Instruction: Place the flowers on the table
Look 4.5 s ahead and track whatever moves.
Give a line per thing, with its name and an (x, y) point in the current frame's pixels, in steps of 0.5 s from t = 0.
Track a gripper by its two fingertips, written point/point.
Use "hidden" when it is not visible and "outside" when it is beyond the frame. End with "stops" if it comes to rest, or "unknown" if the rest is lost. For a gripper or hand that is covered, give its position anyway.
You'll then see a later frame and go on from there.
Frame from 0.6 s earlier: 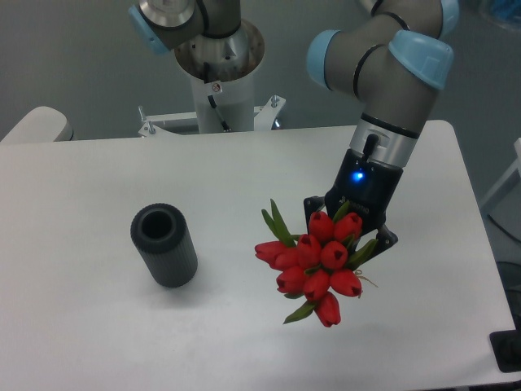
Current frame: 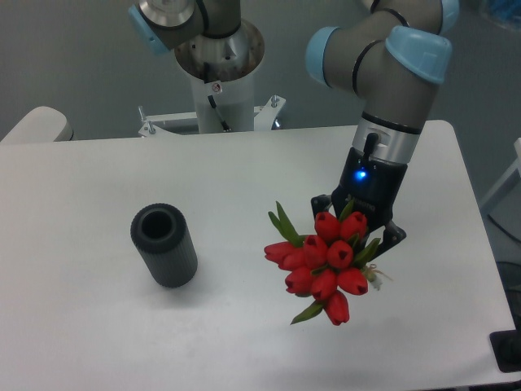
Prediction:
red tulip bouquet: (327, 263) (332, 249) (333, 237) (322, 233) (314, 240) (312, 250) (310, 257) stops
gripper: (341, 279)/(326, 271) (369, 259)/(356, 251) (351, 241)/(342, 232) (328, 237)/(323, 227) (319, 246)/(315, 235) (321, 256)/(312, 236) (338, 266)/(317, 229) (361, 259)/(330, 224) (388, 253)/(351, 217) (406, 242)/(374, 203)

